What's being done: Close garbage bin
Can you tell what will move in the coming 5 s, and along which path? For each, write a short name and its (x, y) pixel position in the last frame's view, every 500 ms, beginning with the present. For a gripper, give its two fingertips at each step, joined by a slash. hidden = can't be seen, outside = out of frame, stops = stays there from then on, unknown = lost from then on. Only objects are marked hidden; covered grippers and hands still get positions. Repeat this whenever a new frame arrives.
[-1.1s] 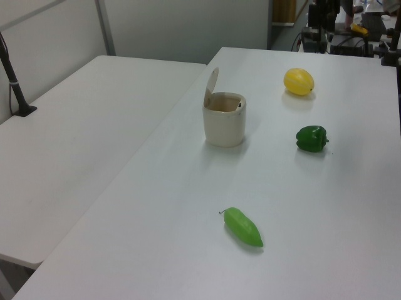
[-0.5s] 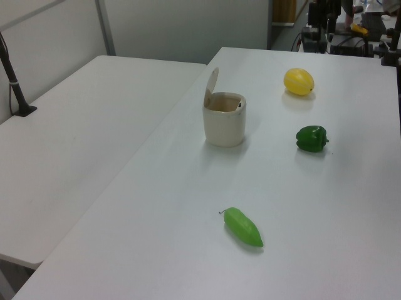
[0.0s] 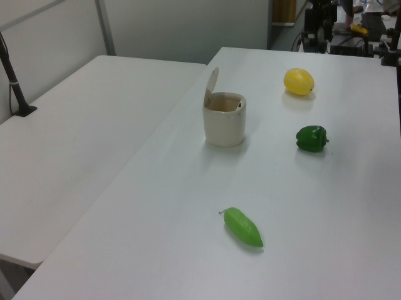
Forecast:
white bin lid: (211, 87) (211, 87) (211, 87) (211, 87) (211, 87) (211, 87) (212, 87) (217, 91) (222, 98) (224, 102) (224, 103)
gripper: (327, 40)/(313, 47) (318, 45)/(305, 52) (296, 53)/(293, 54) (268, 51)/(268, 51) (230, 36)/(230, 36) (208, 54)/(208, 54) (208, 66)/(207, 66) (217, 83)/(217, 84) (227, 95)/(227, 95) (229, 103)/(229, 103) (229, 104)/(229, 104)

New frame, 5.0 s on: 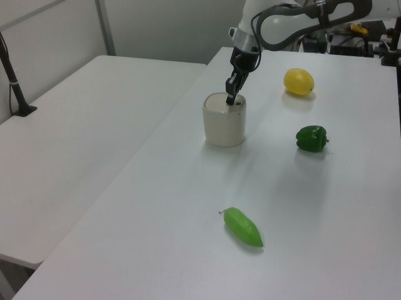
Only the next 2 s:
gripper: (229, 104)/(229, 104) (232, 98)/(232, 99) (258, 76)/(258, 76) (299, 55)/(294, 61) (322, 42)/(314, 52)

